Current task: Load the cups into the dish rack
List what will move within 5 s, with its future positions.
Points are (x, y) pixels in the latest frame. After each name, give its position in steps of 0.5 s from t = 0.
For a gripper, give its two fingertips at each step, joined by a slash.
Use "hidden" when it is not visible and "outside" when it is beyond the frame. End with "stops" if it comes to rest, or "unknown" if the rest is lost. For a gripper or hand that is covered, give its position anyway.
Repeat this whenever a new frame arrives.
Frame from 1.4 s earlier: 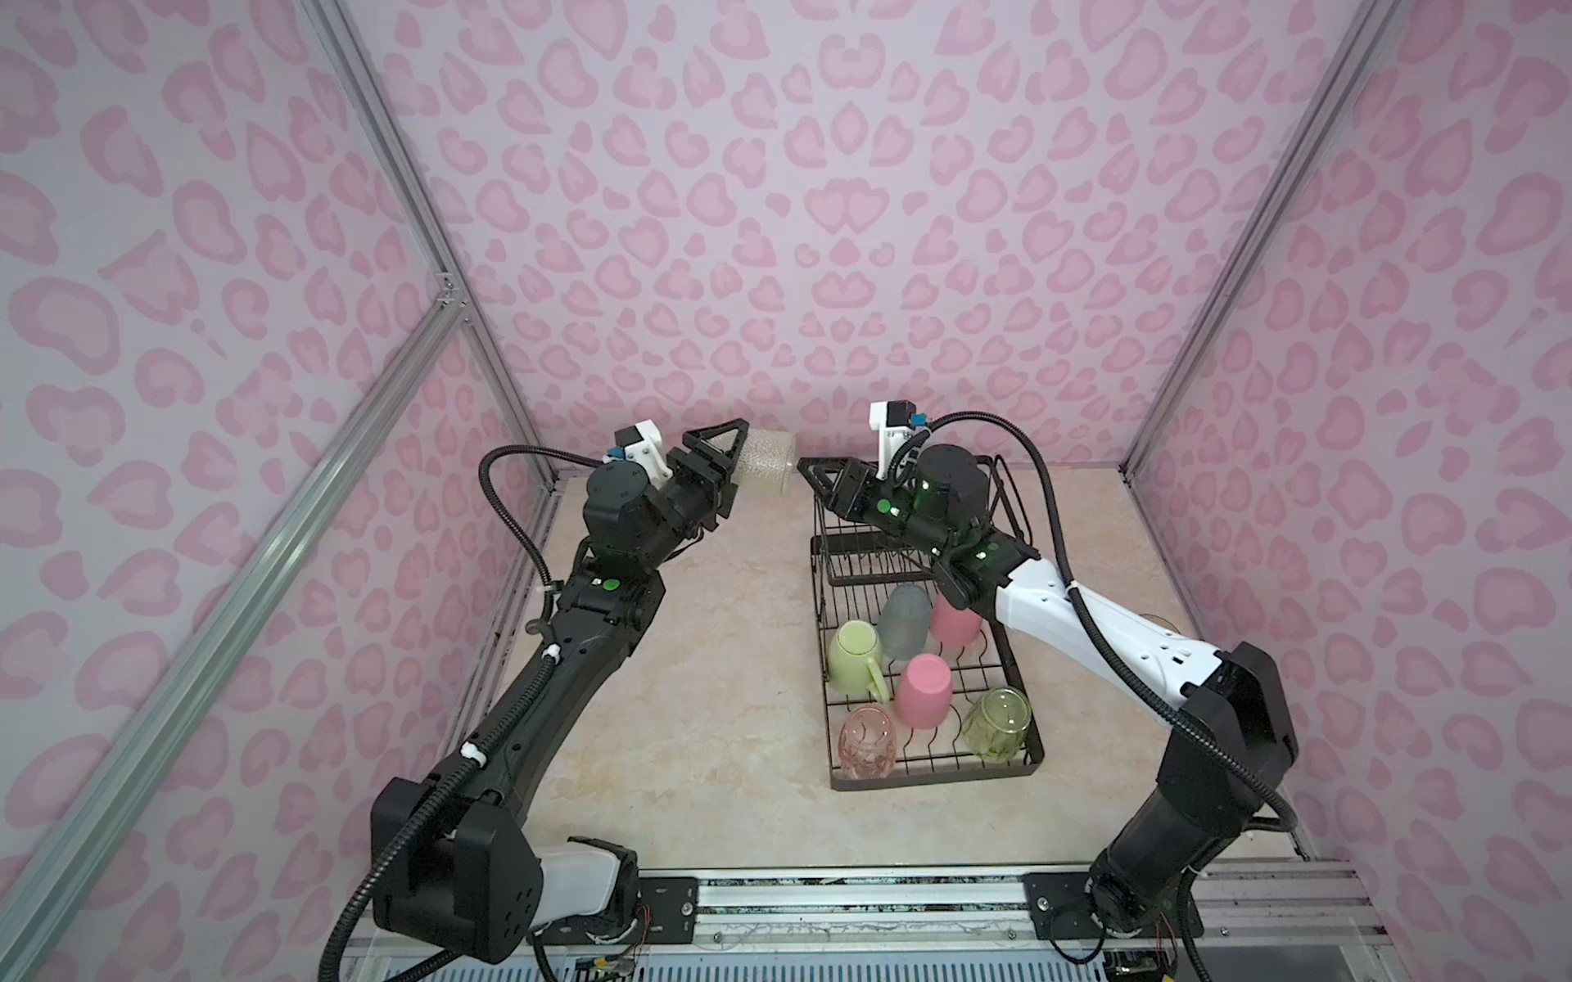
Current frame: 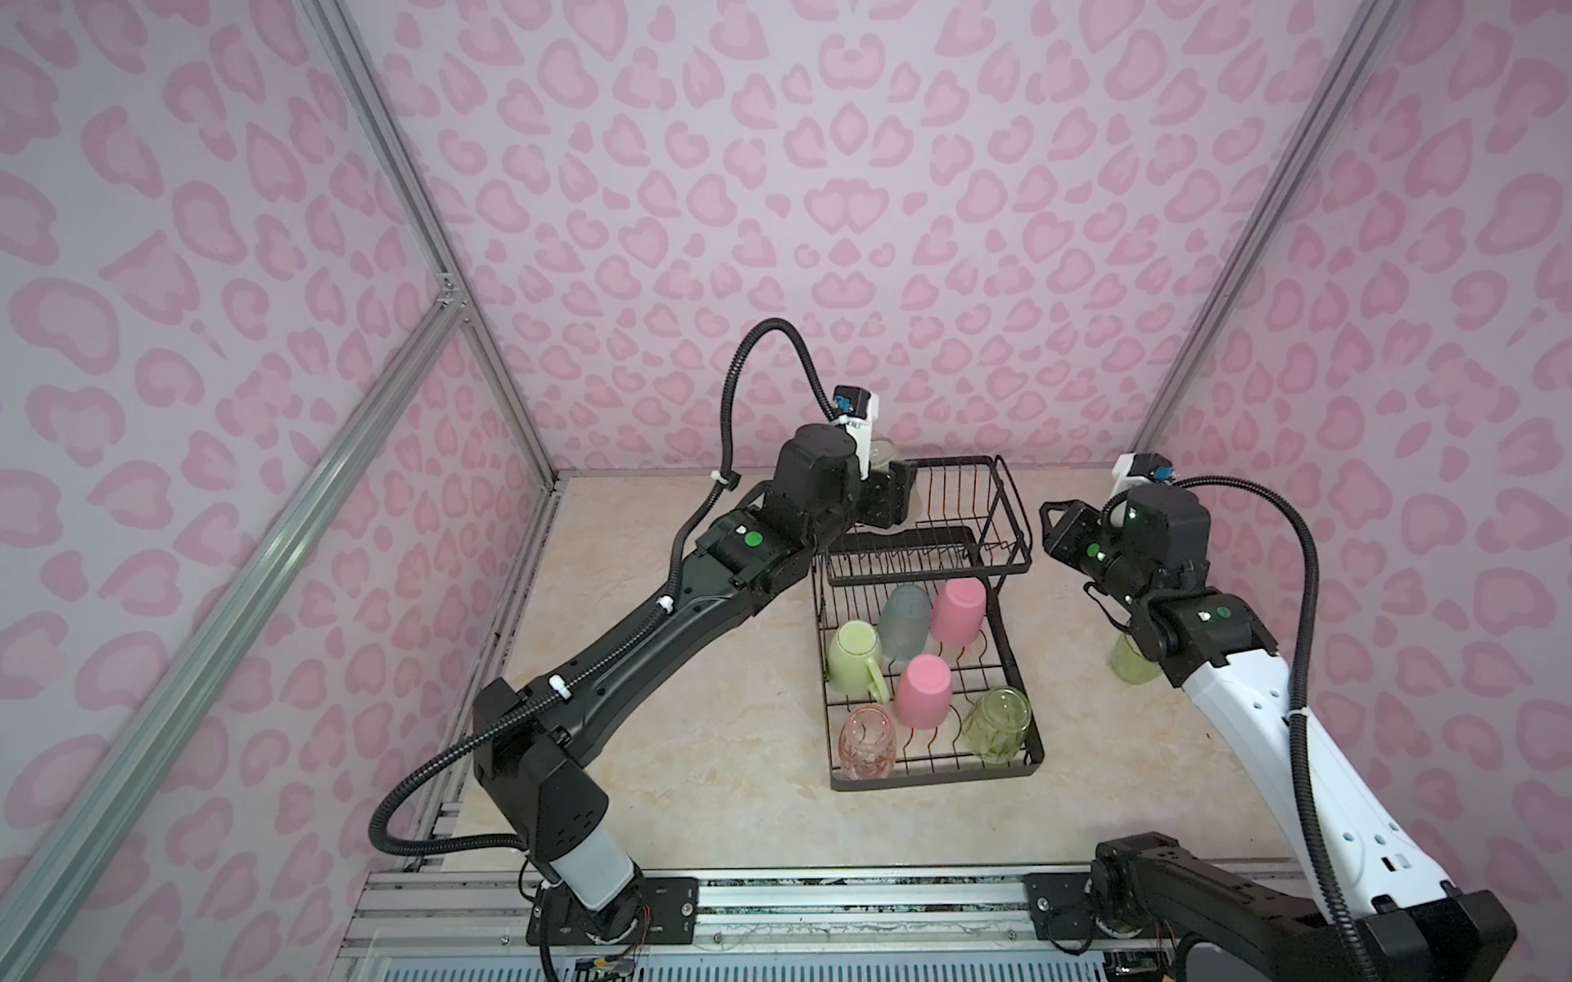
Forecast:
frosted clear cup: (877, 474) hidden hidden hidden hidden hidden hidden hidden (872, 511) stops
robot's left gripper: (863, 456)/(912, 465) (857, 472)/(906, 484) (850, 478)/(897, 489) (848, 476)/(895, 486) (853, 481)/(900, 494) (858, 489)/(905, 510) (854, 489)/(911, 517) (844, 477)/(907, 508) (832, 461)/(901, 489) (806, 486)/(875, 510) (793, 526)/(856, 563)
robot's right gripper: (1043, 506)/(1063, 518) (1040, 527)/(1060, 538) (1039, 525)/(1060, 534) (1037, 528)/(1058, 537) (1037, 528)/(1058, 537) (1039, 527)/(1060, 536) (1046, 523)/(1067, 532) (1052, 532)/(1076, 543) (1067, 545)/(1094, 558) (1117, 595)/(1145, 612) (1136, 609)/(1160, 630)

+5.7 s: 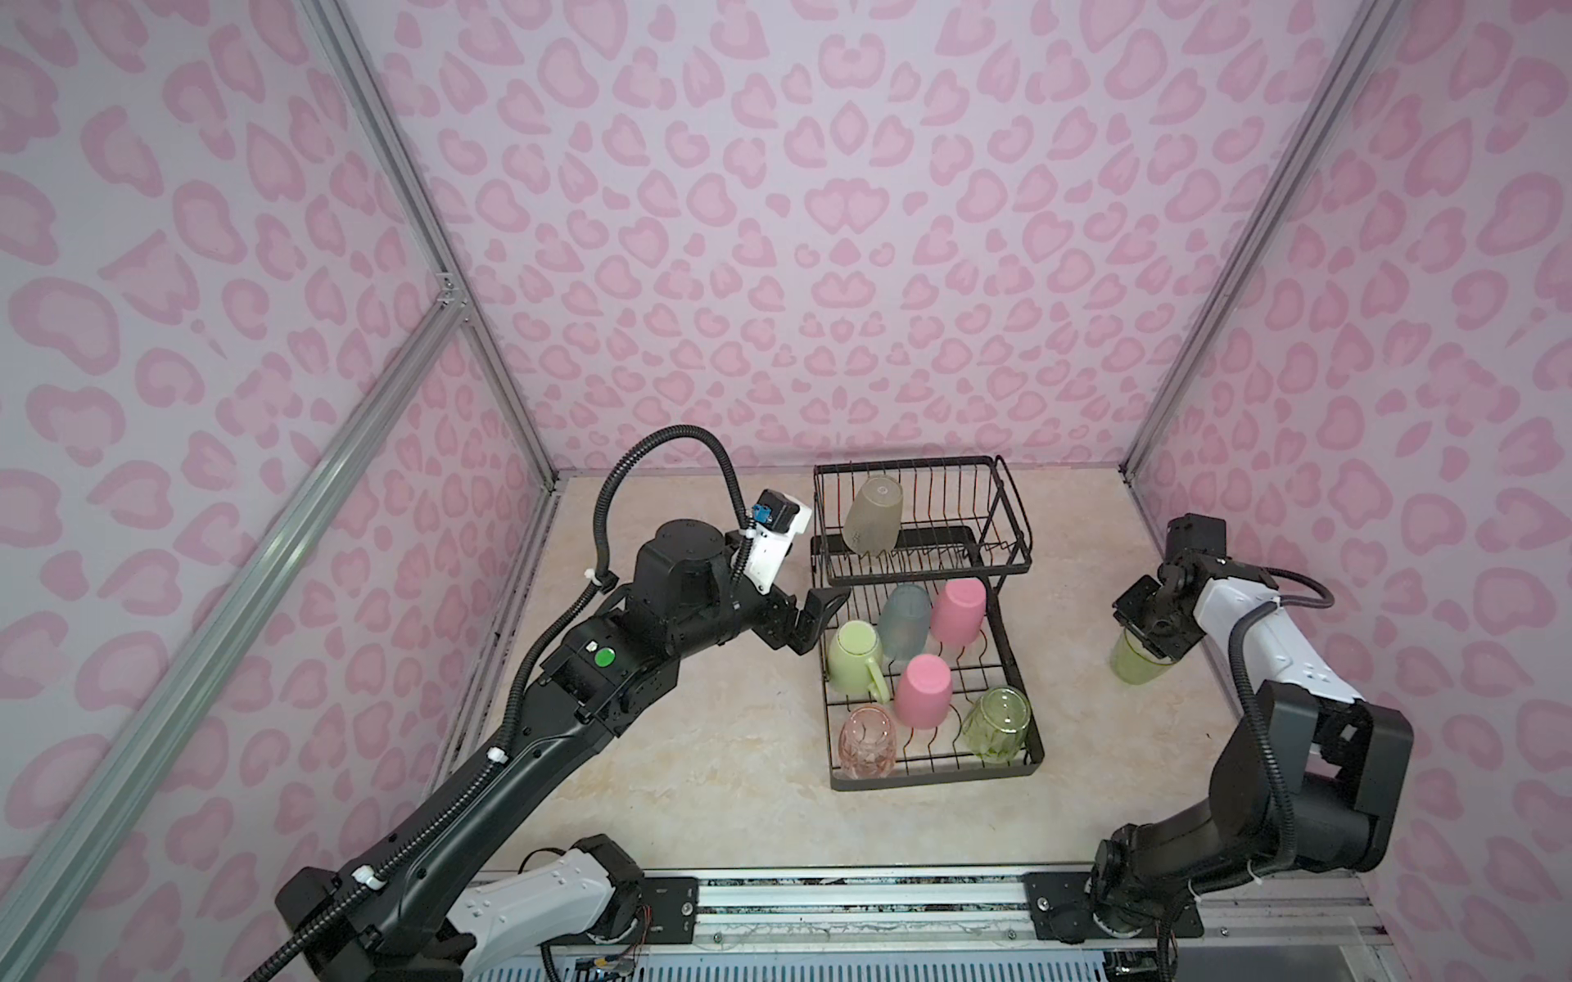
translucent yellow-green cup: (1140, 651) (1145, 652) (1151, 646) (1179, 616) hidden (1149, 477) (1072, 446) (957, 455) (895, 453) (881, 446) (875, 443)
robot's left gripper: (792, 547)/(847, 591) (799, 550)/(853, 593) (803, 544)/(858, 585) (796, 522)/(855, 552) (788, 477)/(850, 493) (803, 427)/(866, 420) (843, 423)/(891, 397) (851, 423)/(891, 388) (844, 441)/(877, 399) (841, 451)/(867, 406) (841, 442)/(862, 396)
robot's right gripper: (1124, 623)/(1144, 642) (1120, 625)/(1132, 637) (1130, 623)/(1132, 625) (1152, 594)/(1153, 596) (1171, 523)/(1173, 524) (1143, 455)/(1145, 456) (1064, 451)/(1065, 451) (950, 467)/(950, 466) (885, 462)/(886, 462) (868, 455)/(869, 454) (861, 453)/(862, 452)

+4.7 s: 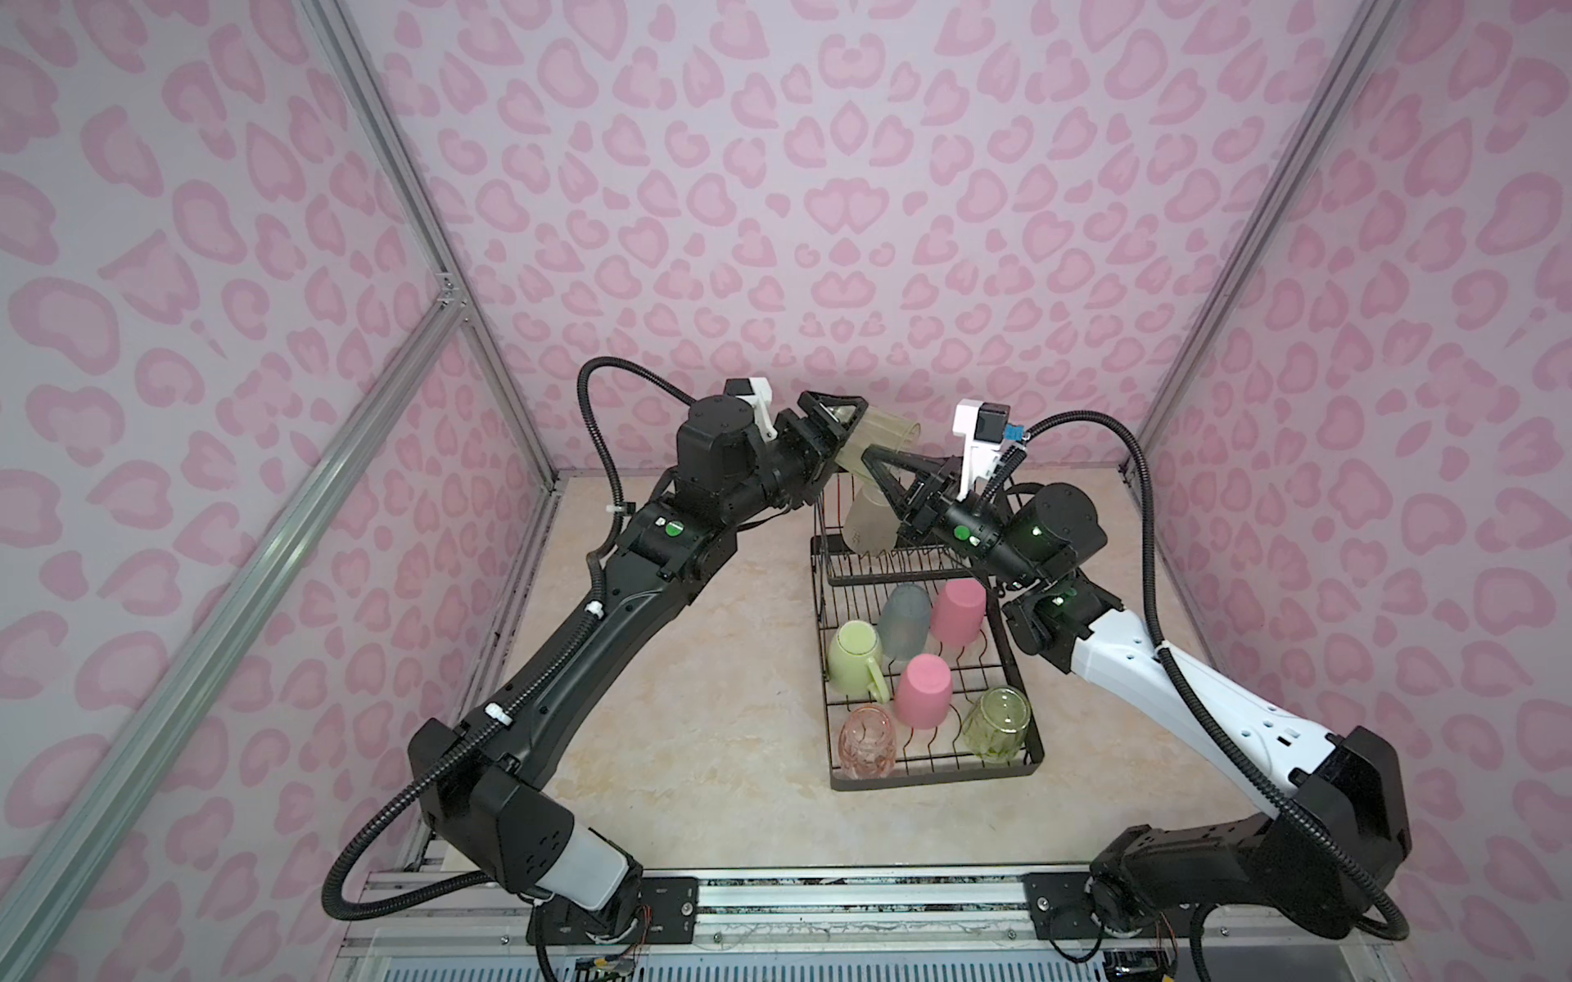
translucent yellow-green cup: (879, 444) (872, 442) (872, 439) (871, 439) (886, 440) (931, 444) (960, 447) hidden hidden hidden hidden
robot's left gripper: (841, 449)/(864, 403) (843, 438)/(860, 396) (846, 433)/(861, 395) (837, 429)/(856, 394) (844, 415)/(871, 384) (897, 414)/(944, 401) (951, 430)/(1007, 437) (948, 447)/(1001, 459) (949, 453)/(1000, 466) (947, 458)/(996, 471) (944, 468)/(992, 481)
robot's right gripper: (866, 453)/(867, 452) (859, 454)/(860, 453) (858, 457)/(864, 453) (868, 452)/(882, 445) (949, 456)/(967, 454) (1036, 504)/(1062, 511) (1059, 568)/(1086, 578) (1059, 591)/(1086, 600) stops

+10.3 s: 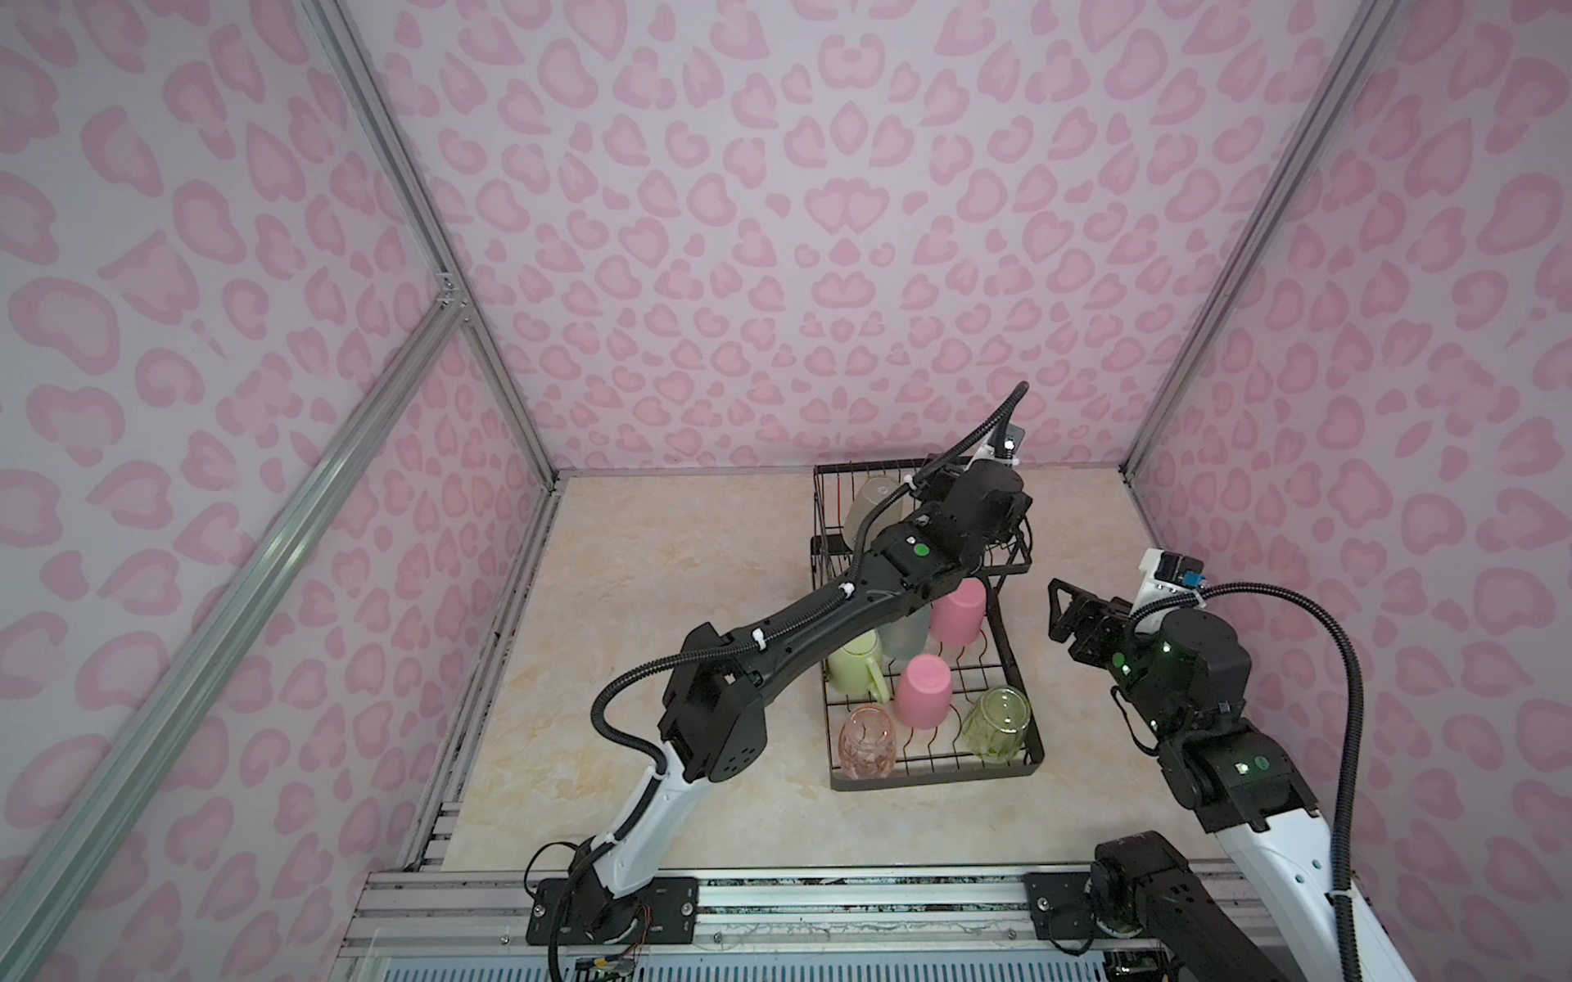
robot's left gripper: (944, 456)/(1007, 484) (929, 461)/(992, 489) (905, 388)/(986, 413) (837, 391)/(921, 411) (657, 455)/(736, 450) (520, 592)/(585, 558) (547, 623)/(604, 591) (554, 630)/(611, 601) (566, 617)/(624, 594) (594, 618)/(653, 605) (593, 609)/(653, 598)
robot's right gripper: (1054, 583)/(1109, 600) (1054, 582)/(1109, 600) (1053, 583)/(1108, 600) (1051, 582)/(1107, 599) (1082, 560)/(1146, 581) (1113, 588)/(1170, 622) (1113, 599)/(1170, 630) (1070, 601)/(1130, 619) (1059, 598)/(1120, 613) stops

